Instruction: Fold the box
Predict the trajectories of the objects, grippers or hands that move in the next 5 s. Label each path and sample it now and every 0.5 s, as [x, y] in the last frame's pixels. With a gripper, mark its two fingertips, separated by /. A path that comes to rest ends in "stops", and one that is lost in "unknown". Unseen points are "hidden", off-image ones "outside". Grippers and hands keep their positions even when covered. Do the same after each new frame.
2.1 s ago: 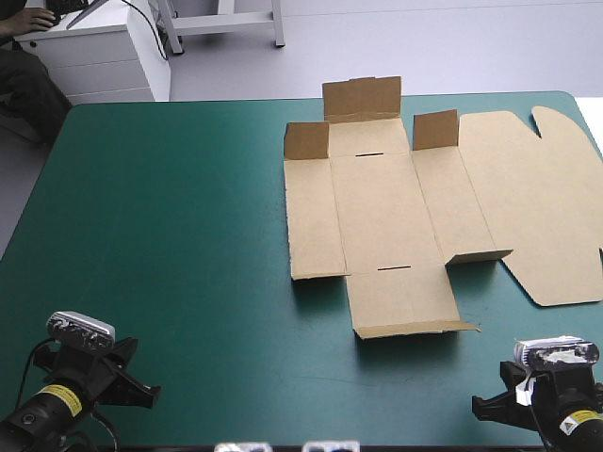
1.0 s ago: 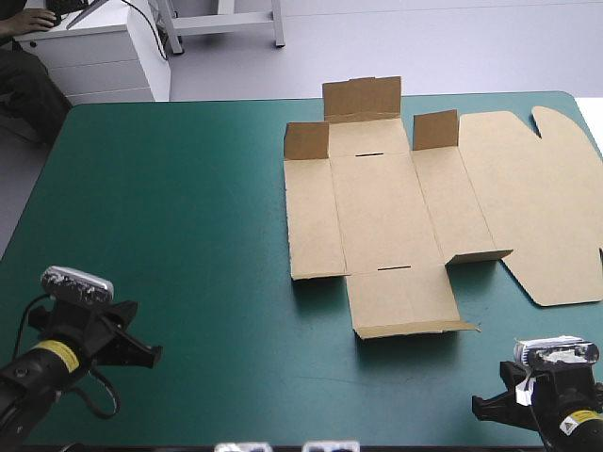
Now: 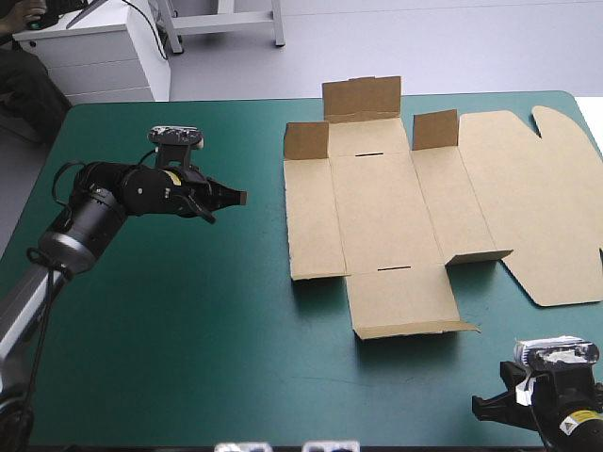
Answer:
brown cardboard box: [441, 204] [441, 204] [441, 204] [441, 204] [441, 204] [441, 205] [435, 215] [429, 224] [395, 237] [322, 253] [317, 264]
left gripper: [234, 202]/[207, 187] [266, 187]/[258, 192] [280, 200]/[263, 213] [284, 207]/[266, 223] [303, 203]/[287, 216] [322, 198]/[308, 207] [310, 193]/[300, 198] [299, 187]/[293, 190] [277, 173]/[273, 173] [241, 148]/[237, 145] [259, 149]/[256, 145]

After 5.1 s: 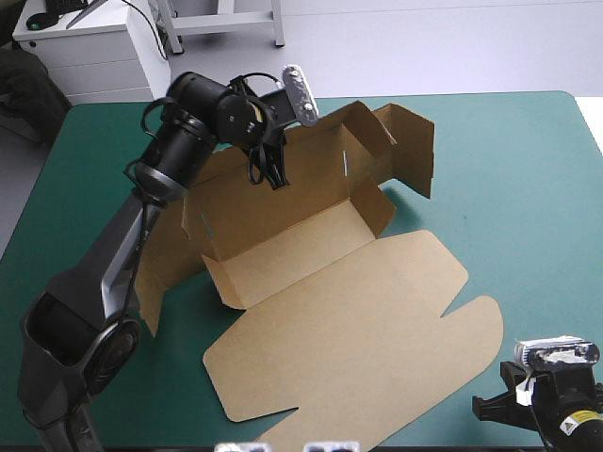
brown cardboard box: [318, 266] [337, 269] [339, 269] [341, 269] [343, 269] [348, 265] [351, 264] [350, 268] stops
left gripper: [265, 151]/[262, 146] [320, 153]/[320, 157] [326, 157]/[326, 162] [331, 161]/[331, 166] [335, 163]/[335, 168] [336, 157]/[336, 163] [340, 155]/[340, 161] [348, 159]/[348, 165] stops
right gripper: [482, 405]/[509, 372] [482, 405]/[509, 372] [484, 305]/[504, 281] [485, 203]/[499, 189] [482, 123]/[491, 117] [460, 124]/[467, 120] [446, 133]/[450, 131] [443, 156]/[447, 154] [447, 182]/[449, 179] [438, 204]/[439, 199] [426, 207]/[424, 197]

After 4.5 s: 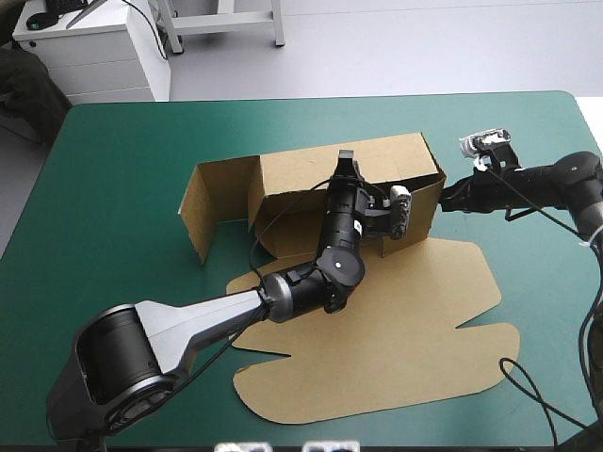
brown cardboard box: [350, 270] [350, 270] [350, 270] [355, 269] [360, 268] [362, 267] [363, 267] [365, 277] [360, 291] [348, 303] [342, 303]
left gripper: [351, 163]/[351, 169] [351, 162]/[351, 169] [352, 163]/[352, 171] [360, 168]/[359, 187] [368, 174]/[366, 202] [381, 190]/[377, 225] [351, 182]/[379, 198] [215, 116]/[308, 166] [136, 104]/[197, 153] [132, 147]/[87, 132] [125, 167]/[81, 151]
right gripper: [439, 203]/[440, 199] [426, 207]/[425, 197] [415, 208]/[413, 195] [414, 201]/[414, 193] [413, 194]/[416, 190] [413, 191]/[416, 189] [414, 190]/[417, 188] [419, 193]/[424, 191] [423, 199]/[428, 198] [422, 205]/[428, 205] [425, 202]/[432, 202]

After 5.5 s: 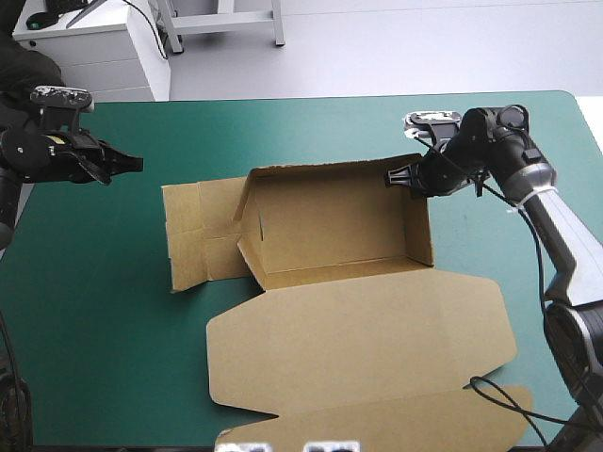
brown cardboard box: [346, 301] [346, 291] [346, 283] [346, 283] [348, 283] [344, 267] [319, 191] [333, 180] [332, 192] [323, 201] [308, 205]
left gripper: [132, 169]/[95, 153] [136, 175]/[103, 160] [138, 180]/[105, 164] [136, 179]/[109, 166] [133, 170]/[116, 162] [130, 158]/[123, 155] [132, 134]/[131, 139] [185, 116]/[185, 123] [193, 115]/[193, 121] [200, 122]/[200, 128] [214, 135]/[214, 142]
right gripper: [412, 196]/[419, 196] [401, 188]/[416, 188] [400, 176]/[431, 175] [406, 166]/[438, 165] [404, 182]/[424, 181] [407, 184]/[416, 182] [430, 127]/[439, 126] [435, 115]/[444, 115] [421, 120]/[430, 119] [405, 124]/[413, 124] [388, 126]/[396, 126]

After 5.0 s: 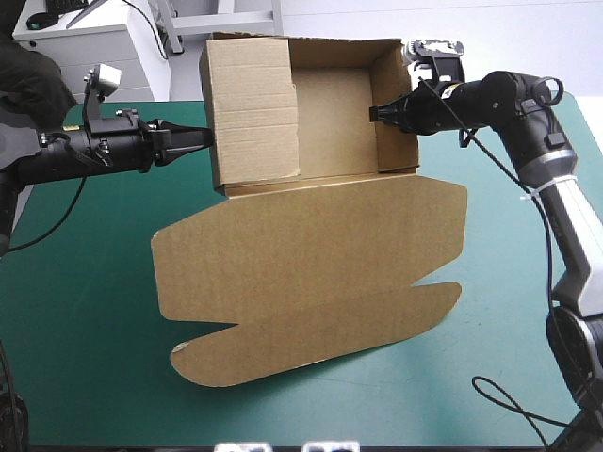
brown cardboard box: [308, 203] [303, 215] [295, 221] [272, 232] [254, 239] [259, 252] [295, 272] [298, 288] [302, 305] [304, 317] [305, 316]
left gripper: [214, 135]/[214, 141] [215, 140]/[215, 148] [205, 153]/[201, 161] [184, 161]/[169, 169] [156, 170]/[128, 172] [166, 183]/[134, 184] [207, 196]/[180, 197] [217, 210]/[197, 210] [227, 223]/[213, 223] [235, 233]/[225, 233] [235, 233]/[225, 233]
right gripper: [389, 125]/[398, 125] [377, 132]/[386, 132] [365, 138]/[373, 138] [339, 150]/[348, 150] [327, 161]/[335, 161] [331, 170]/[339, 170] [364, 186]/[372, 186] [369, 207]/[378, 207] [375, 228]/[383, 228] [379, 243]/[387, 243] [379, 243]/[388, 243]

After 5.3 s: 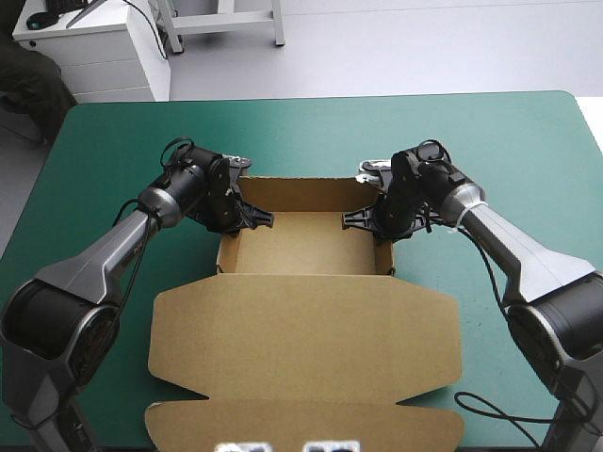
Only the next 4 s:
brown cardboard box: [305, 315] [307, 317] [309, 318] [311, 319] [311, 319] [312, 319] [325, 320] [401, 294] [494, 280]
left gripper: [235, 233]/[225, 233] [230, 209]/[209, 207] [225, 185]/[193, 181] [219, 162]/[176, 157] [166, 260]/[128, 237] [141, 388]/[110, 356] [133, 419]/[105, 383] [131, 425]/[105, 388] [131, 425]/[105, 388]
right gripper: [379, 243]/[388, 243] [375, 223]/[394, 223] [371, 204]/[399, 203] [367, 185]/[404, 183] [364, 191]/[397, 189] [376, 221]/[399, 219] [386, 223]/[396, 221] [465, 195]/[473, 195] outside

